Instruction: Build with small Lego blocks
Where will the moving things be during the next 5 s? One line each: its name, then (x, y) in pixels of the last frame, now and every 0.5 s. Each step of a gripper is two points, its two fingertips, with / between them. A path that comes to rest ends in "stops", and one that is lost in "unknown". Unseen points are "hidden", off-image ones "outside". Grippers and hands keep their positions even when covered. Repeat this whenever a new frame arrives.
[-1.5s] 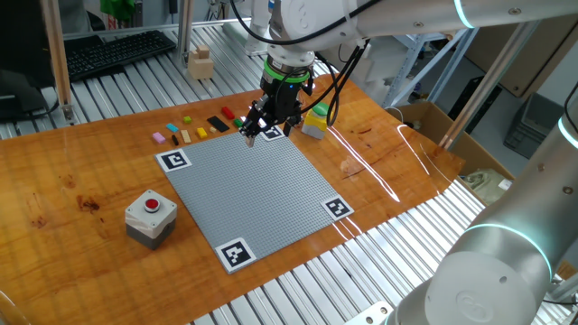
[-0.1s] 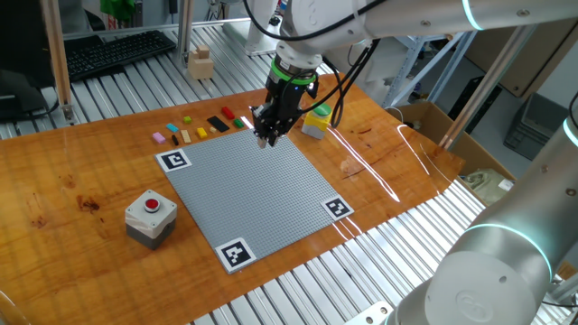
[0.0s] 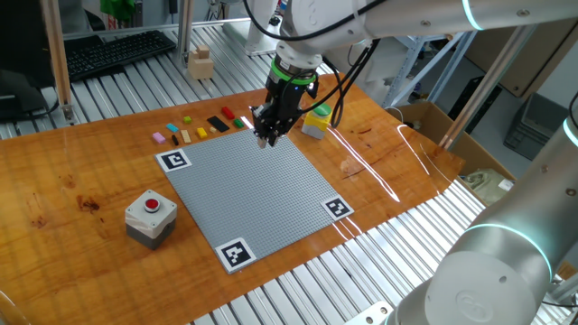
gripper: (262, 146)/(269, 145) (263, 146)/(268, 145) (263, 146)/(267, 145) (263, 146)/(268, 145) (263, 146)/(267, 145) (263, 146)/(268, 145) (261, 134)/(261, 134) (262, 134)/(262, 134) (261, 127)/(261, 127) stops

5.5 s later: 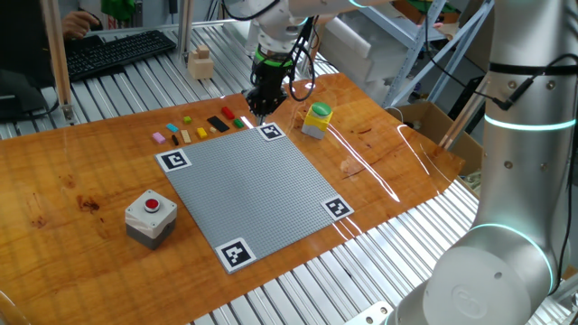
gripper: (259, 124)/(259, 124) (259, 124)/(259, 124) (256, 124)/(261, 123) (251, 124)/(265, 122) (247, 123)/(260, 122) (241, 117)/(253, 115) (236, 116)/(248, 114) (234, 117)/(245, 114) (231, 117)/(242, 114) (232, 121)/(243, 118) (233, 123)/(243, 120)

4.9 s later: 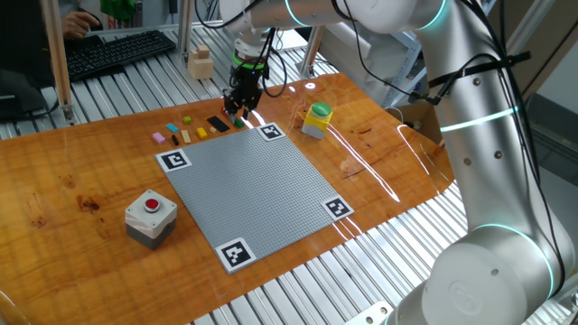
green Lego brick: (238, 123) (238, 123) (239, 123) (242, 122) (246, 131) (250, 144) (251, 147) stops
gripper: (233, 122)/(243, 119) (233, 124)/(243, 121) (236, 124)/(241, 123) (237, 123)/(241, 122) (243, 130)/(247, 129) (251, 145)/(255, 144) (248, 147)/(252, 146) (248, 148)/(252, 148) stops

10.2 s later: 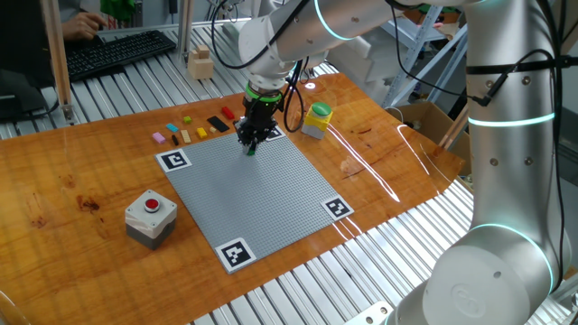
gripper: (247, 151)/(251, 150) (244, 152)/(254, 150) (244, 150)/(256, 147) (245, 148)/(255, 146) (250, 147)/(250, 147) (249, 150)/(249, 150) (249, 148)/(249, 148) (245, 145)/(251, 144) (237, 131)/(243, 130) (230, 119)/(236, 118) (226, 113)/(232, 112)

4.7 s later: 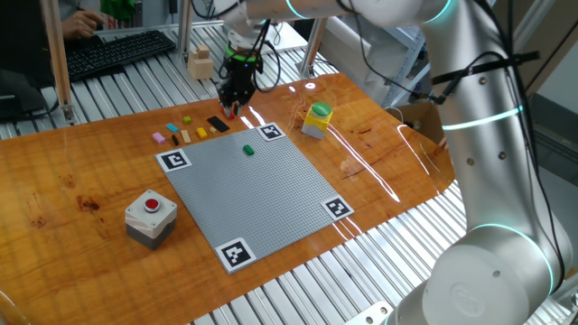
red Lego brick: (228, 113) (228, 113) (228, 113) (228, 113) (228, 114) (229, 115) (231, 119) (237, 133) (241, 146) stops
gripper: (226, 113)/(232, 112) (225, 112)/(232, 110) (221, 113)/(232, 111) (222, 116)/(232, 114) (225, 115)/(228, 114) (225, 114)/(228, 113) (231, 125)/(235, 124) (235, 140)/(239, 139) (239, 148)/(243, 147) stops

